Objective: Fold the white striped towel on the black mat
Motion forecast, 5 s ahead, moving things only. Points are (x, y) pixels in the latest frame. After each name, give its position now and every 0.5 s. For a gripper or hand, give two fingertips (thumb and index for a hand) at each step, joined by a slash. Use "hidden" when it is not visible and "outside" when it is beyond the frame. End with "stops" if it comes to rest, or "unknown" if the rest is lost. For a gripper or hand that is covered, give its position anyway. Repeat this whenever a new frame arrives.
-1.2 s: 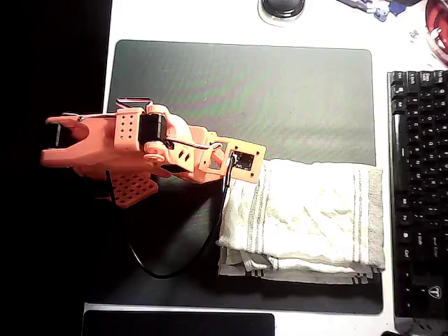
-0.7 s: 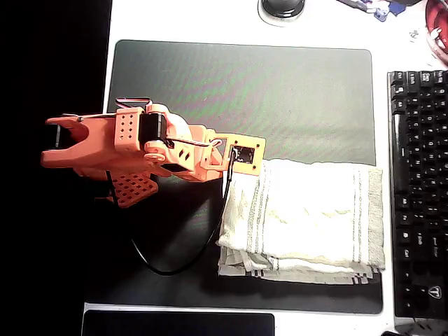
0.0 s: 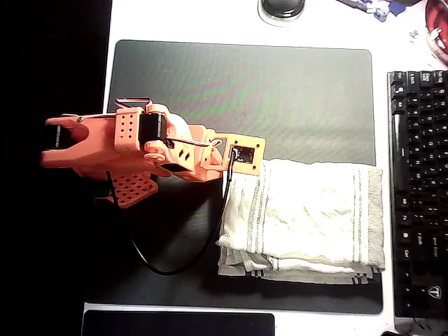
orange robot gripper: (219, 174)/(221, 168) (220, 169)/(221, 162) (219, 171)/(221, 165) (219, 173)/(221, 167) (220, 175)/(221, 169) (246, 189)/(247, 182) (275, 206)/(278, 198) (300, 258)/(305, 242) (304, 281)/(312, 255) (310, 273)/(314, 260) (314, 248)/(316, 239)

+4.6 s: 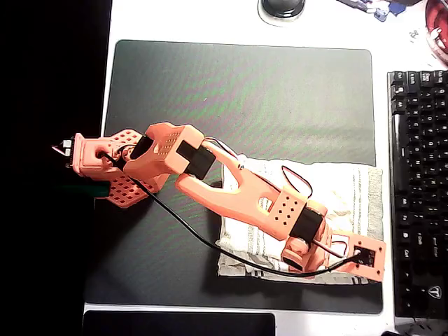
white striped towel: (302, 220) (303, 219) (302, 209) (303, 191) (300, 178) (297, 168) stops
orange robot gripper: (311, 270)/(315, 260) (314, 242)/(317, 234) (312, 167)/(313, 160) (308, 110)/(308, 103) (298, 80)/(296, 69) (282, 70)/(279, 55) (251, 118)/(249, 108) (228, 155)/(227, 148) (223, 171)/(223, 164) (221, 174)/(220, 167) (221, 175)/(220, 168)
human hand: outside outside outside (56, 308)/(76, 279) (39, 292)/(57, 263) (22, 276)/(38, 248) outside outside outside outside outside

